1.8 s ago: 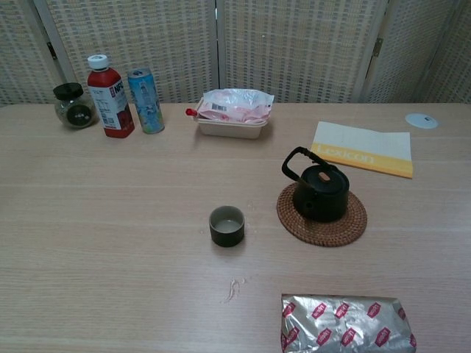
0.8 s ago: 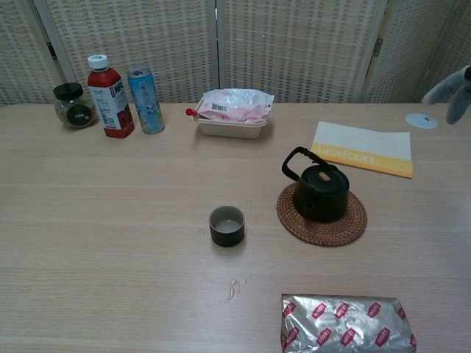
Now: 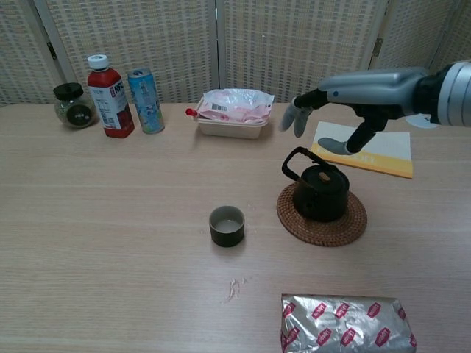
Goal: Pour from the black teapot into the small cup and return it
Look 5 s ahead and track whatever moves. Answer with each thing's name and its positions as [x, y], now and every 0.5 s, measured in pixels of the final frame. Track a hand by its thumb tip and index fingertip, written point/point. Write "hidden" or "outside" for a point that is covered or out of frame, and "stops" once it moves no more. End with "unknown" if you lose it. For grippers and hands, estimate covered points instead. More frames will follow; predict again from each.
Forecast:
black teapot: [319, 190] [319, 190] [319, 190] [322, 190] [329, 191] [334, 195] [334, 195] [333, 195] [327, 197] stops
silver robot hand: [320, 142]/[298, 135] [288, 147]/[275, 147] [283, 161]/[275, 162] [290, 163]/[287, 168] [315, 158]/[312, 164] [377, 164]/[364, 161] [423, 192]/[392, 160] [409, 206]/[380, 172] [404, 208]/[369, 172] [393, 207]/[348, 171] [376, 222]/[336, 190]

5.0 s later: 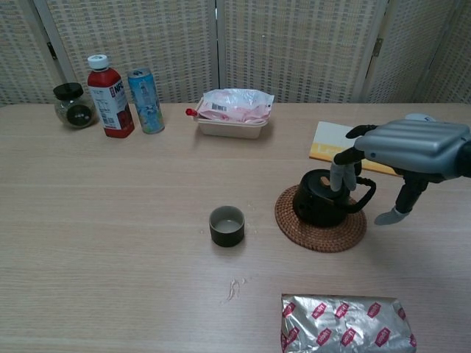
black teapot: [327, 197] [327, 197] [327, 197] [328, 199] [330, 201] [333, 204] [336, 206] [336, 205] [335, 204] stops
silver robot hand: [376, 222]/[336, 190] [380, 231]/[341, 201] [382, 234]/[347, 204] [373, 241]/[351, 207] [372, 245]/[358, 213] [380, 254]/[370, 224] [384, 258]/[384, 231] [366, 247]/[379, 218] [347, 234]/[372, 202] [336, 219]/[364, 186] [319, 188]/[350, 166]

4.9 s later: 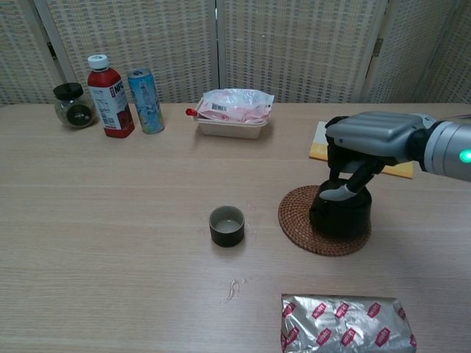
black teapot: [340, 206] [332, 186] [328, 176] [314, 172] [290, 172] [267, 175] [258, 177] [252, 172] [246, 169] stops
silver robot hand: [321, 195]/[352, 170] [315, 163]/[345, 152] [311, 147]/[341, 142] [294, 144]/[323, 137] [264, 150]/[291, 140] [236, 162]/[260, 148] [224, 171]/[246, 154] [217, 174]/[237, 157] [210, 177]/[229, 158] [213, 182]/[229, 161] [213, 183]/[228, 162]

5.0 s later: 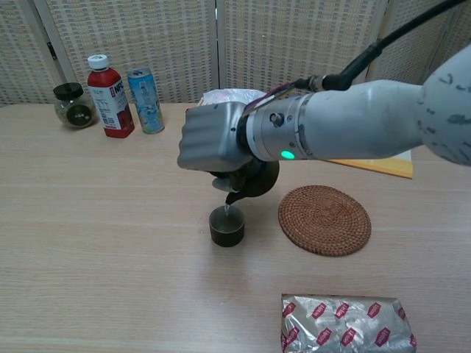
black teapot: [247, 168] [245, 168] [245, 169] [251, 171] [264, 171] [295, 170] [333, 184] [336, 196] [333, 198] [333, 200] [335, 203]
silver robot hand: [213, 183]/[228, 162] [212, 185]/[227, 163] [212, 187]/[226, 165] [215, 184]/[232, 163] [227, 172]/[248, 154] [264, 150]/[290, 136] [309, 157]/[336, 145] [317, 176]/[345, 162] [321, 193]/[346, 168] [329, 210]/[347, 174] [330, 215]/[341, 188]

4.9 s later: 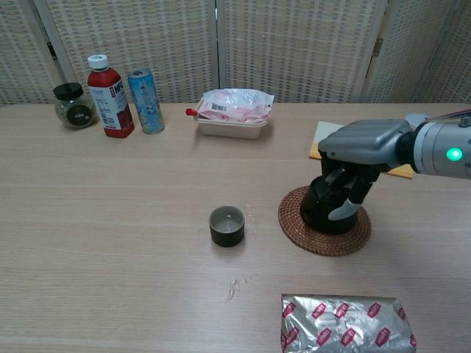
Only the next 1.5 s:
silver robot hand: [330, 217]/[343, 188] [330, 209]/[333, 188] [371, 169]/[360, 145] outside

